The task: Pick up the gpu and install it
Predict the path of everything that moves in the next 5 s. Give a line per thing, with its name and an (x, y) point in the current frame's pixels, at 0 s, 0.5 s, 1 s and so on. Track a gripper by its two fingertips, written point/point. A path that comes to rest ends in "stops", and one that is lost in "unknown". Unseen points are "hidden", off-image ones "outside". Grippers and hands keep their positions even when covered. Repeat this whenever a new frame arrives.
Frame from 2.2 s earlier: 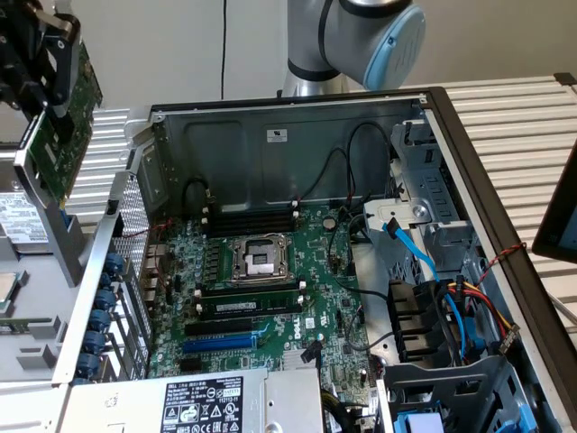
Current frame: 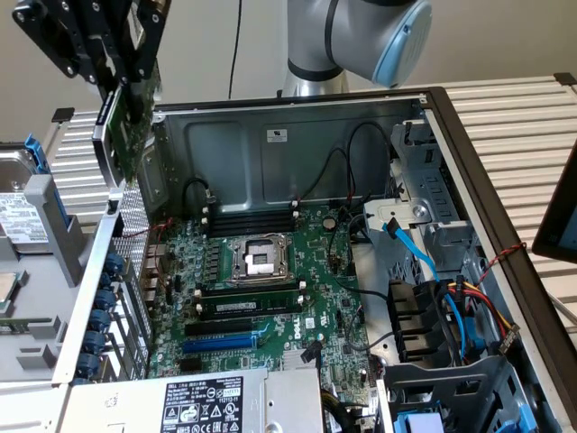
green graphics card with black fan: (128, 114) (145, 113) (161, 112) (181, 111) (206, 110) (224, 109) (240, 108) (250, 107) (261, 107) (275, 106) (279, 106)
gripper: (135, 135)/(115, 135) (149, 133)/(128, 133) (172, 131)/(151, 131) (199, 128)/(177, 129) (225, 126)/(204, 126) (252, 123)/(230, 124) (275, 120)/(253, 121) (285, 120)/(263, 120) (296, 118)/(274, 119) (316, 116)/(294, 117) (320, 117)/(298, 117)

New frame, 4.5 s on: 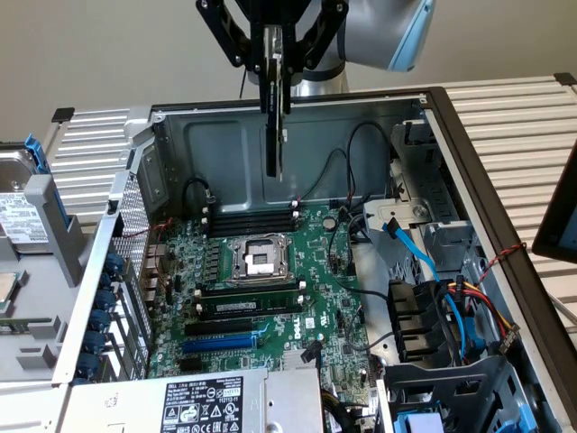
green graphics card with black fan: (275, 106) (279, 106) (280, 106) (279, 107) (276, 107) (273, 107) (270, 109) (268, 109) (266, 110) (263, 110) (261, 111)
gripper: (316, 116)/(294, 117) (320, 117)/(298, 117) (317, 118)/(295, 120) (314, 119)/(292, 121) (311, 120)/(289, 123) (308, 120)/(287, 124) (306, 122)/(284, 126) (302, 122)/(282, 128) (299, 123)/(280, 129) stops

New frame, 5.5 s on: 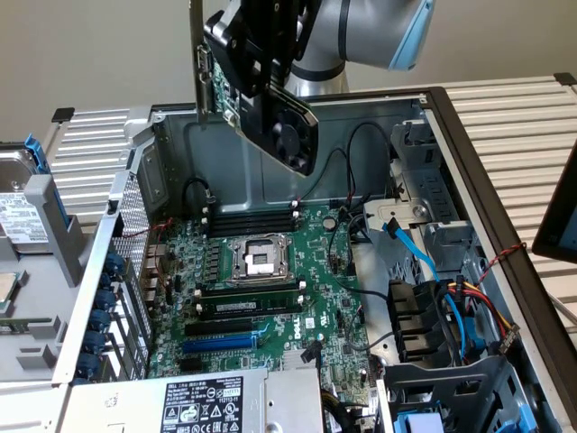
green graphics card with black fan: (259, 112) (258, 112) (256, 113) (256, 115) (256, 116) (256, 118) (256, 120) (256, 123) (256, 125) stops
gripper: (295, 126)/(280, 134) (296, 127)/(281, 136) (296, 128)/(283, 137) (297, 128)/(286, 138) (298, 129)/(289, 139) (298, 129)/(291, 140) (298, 130)/(293, 141) (298, 131)/(295, 141) stops

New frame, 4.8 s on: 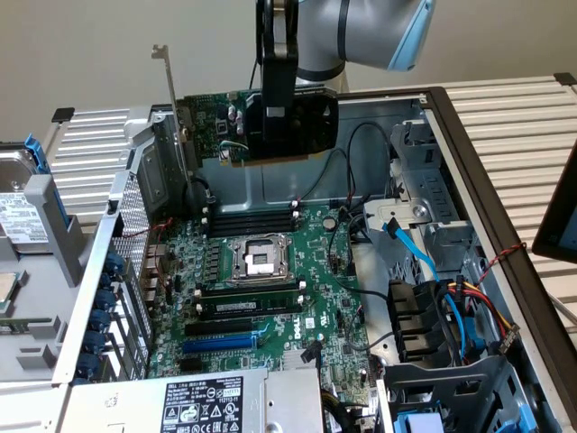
green graphics card with black fan: (257, 126) (256, 129) (253, 132) (245, 136) (229, 141) (213, 150) (211, 161) (211, 171) (214, 182) (212, 190) (209, 199)
gripper: (299, 132)/(299, 143) (297, 136)/(297, 146) (298, 141)/(296, 152) (287, 145)/(285, 156) (267, 152)/(265, 163) (248, 161)/(245, 172) (244, 172)/(241, 183) (246, 185)/(243, 197) (249, 192)/(246, 204) (250, 198)/(247, 210) (242, 208)/(239, 220)

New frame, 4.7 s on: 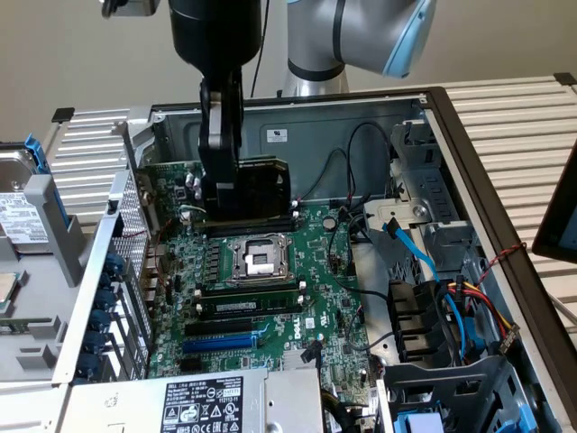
green graphics card with black fan: (212, 193) (207, 203) (206, 213) (206, 225) (208, 242) (208, 253) (209, 263) (210, 272) (210, 281) (211, 287) (211, 287)
gripper: (248, 202)/(244, 213) (239, 212)/(236, 224) (239, 223)/(235, 235) (240, 235)/(236, 248) (241, 252)/(237, 265) (242, 262)/(239, 275) (243, 274)/(240, 287) (244, 283)/(241, 297) (245, 292)/(242, 306) stops

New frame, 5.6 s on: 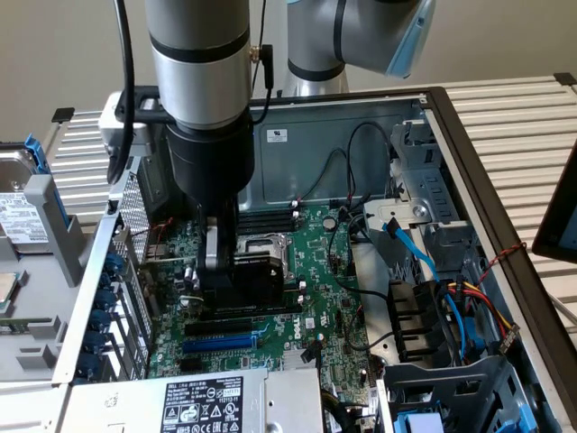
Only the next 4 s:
green graphics card with black fan: (211, 284) (212, 288) (212, 292) (212, 295) (211, 298) (211, 301) stops
gripper: (246, 294)/(242, 308) (246, 297)/(243, 311) (247, 303)/(245, 317) (247, 305)/(244, 318) (247, 308)/(244, 322) (247, 313)/(244, 327) stops

